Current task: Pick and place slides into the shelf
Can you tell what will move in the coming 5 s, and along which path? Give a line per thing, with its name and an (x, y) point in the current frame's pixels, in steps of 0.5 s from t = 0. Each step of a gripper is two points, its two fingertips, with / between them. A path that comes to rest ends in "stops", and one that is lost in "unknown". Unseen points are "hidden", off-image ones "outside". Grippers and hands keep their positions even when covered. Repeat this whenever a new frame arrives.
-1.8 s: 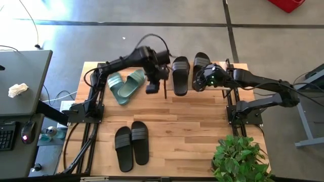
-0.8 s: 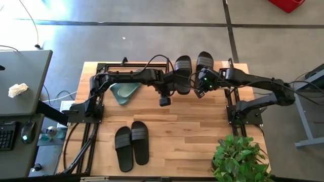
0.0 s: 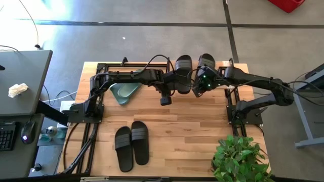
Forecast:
robot's left gripper: (170, 94)/(170, 94) (170, 94)/(170, 94) (170, 95)/(170, 95) (168, 96)/(168, 96) (145, 90)/(146, 90) (138, 82)/(138, 82) (136, 90)/(137, 90) (134, 117)/(134, 117) (134, 135)/(134, 135) (138, 139)/(138, 143) (137, 135)/(138, 143)

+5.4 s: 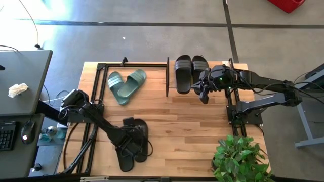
black slide sandal: (140, 141) (148, 127) (155, 106) (160, 84) (166, 79) (172, 79) (173, 79) stops
robot's left gripper: (137, 129)/(138, 134) (146, 129)/(146, 129) (152, 93)/(152, 93) (157, 70)/(157, 70) (164, 68)/(164, 68) (170, 68)/(170, 68) (171, 67)/(171, 67) (171, 64)/(171, 64) (173, 65)/(173, 65) (173, 65)/(173, 65) (171, 68)/(172, 70)
robot's right gripper: (192, 88)/(192, 87) (191, 89)/(191, 89) (192, 100)/(192, 100) (186, 102)/(188, 100) (191, 95)/(190, 97) (186, 95)/(185, 98) (182, 96)/(182, 98) (182, 95)/(182, 97) (182, 93)/(182, 95) (178, 94)/(178, 95) (177, 96)/(178, 96)

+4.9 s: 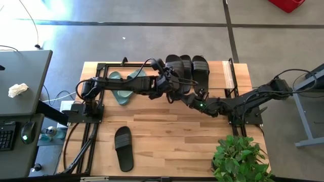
black slide sandal: (174, 77) (177, 74) (179, 91) (182, 110) (187, 113) (194, 104) (201, 95) (206, 92) (211, 90) stops
robot's left gripper: (172, 67)/(172, 67) (168, 70)/(170, 74) (154, 67)/(157, 72) (151, 69)/(153, 73) (151, 71)/(154, 75) (152, 73)/(154, 77) (153, 76)/(155, 80) (154, 77)/(156, 82) (156, 88)/(157, 93) (156, 103)/(156, 107) (158, 104)/(158, 108)
robot's right gripper: (178, 95)/(178, 95) (182, 93)/(182, 94) (185, 108)/(185, 108) (196, 130)/(196, 130) (202, 127)/(203, 127) (204, 116)/(204, 116) (207, 109)/(207, 110) (209, 106)/(210, 107) (214, 104)/(214, 104) (214, 104)/(216, 105) (213, 106)/(215, 107)

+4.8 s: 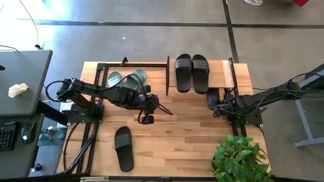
black slide sandal: (213, 91) (213, 92) (213, 92) (216, 94) (216, 97) (215, 98) (215, 98) (215, 97) (216, 92) (217, 86) (218, 85)
robot's right gripper: (213, 106)/(216, 107) (213, 106)/(215, 108) (213, 107)/(215, 108) (212, 107)/(217, 110) (211, 115)/(217, 118) (209, 115)/(213, 115) (205, 120)/(206, 120) (210, 116)/(210, 116) (212, 108)/(212, 108) (214, 104)/(214, 104) (216, 103)/(216, 103)

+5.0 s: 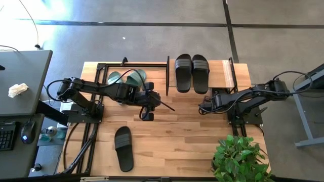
black slide sandal: (124, 149) (124, 149) (124, 149) (124, 149) (124, 149) (124, 149) (124, 149) (124, 148) (123, 147) (123, 145) (131, 143)
robot's left gripper: (158, 101)/(158, 105) (158, 101)/(158, 105) (146, 113)/(145, 117) (126, 126)/(126, 130) (119, 135)/(121, 138) (117, 149)/(118, 153) (116, 147)/(119, 150) (116, 146)/(120, 149) (116, 145)/(121, 152) (114, 138)/(119, 143) (125, 138)/(126, 138)
robot's right gripper: (216, 103)/(216, 103) (217, 106)/(217, 106) (205, 109)/(205, 109) (187, 122)/(187, 122) (186, 117)/(186, 117) (186, 114)/(186, 114) stops

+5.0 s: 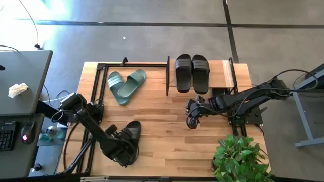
black slide sandal: (131, 143) (145, 131) (159, 105) (170, 85) (180, 79) (183, 79) (184, 81) (186, 80) (189, 78) (189, 78) (186, 93)
robot's left gripper: (125, 138)/(126, 138) (138, 122)/(138, 122) (150, 96)/(150, 96) (162, 78)/(162, 78) (173, 71)/(173, 71) (175, 71)/(175, 71) (178, 74)/(178, 74) (179, 72)/(179, 72) (180, 70)/(180, 70) (177, 72)/(179, 75) (161, 71)/(165, 77)
robot's right gripper: (186, 114)/(187, 113) (184, 121)/(185, 120) (184, 117)/(185, 117) (194, 114)/(194, 114) (188, 109)/(188, 110) (176, 103)/(177, 103) (173, 97)/(174, 98) (172, 96)/(173, 96) (172, 94)/(173, 94) (173, 94)/(173, 94) (182, 109)/(182, 109)

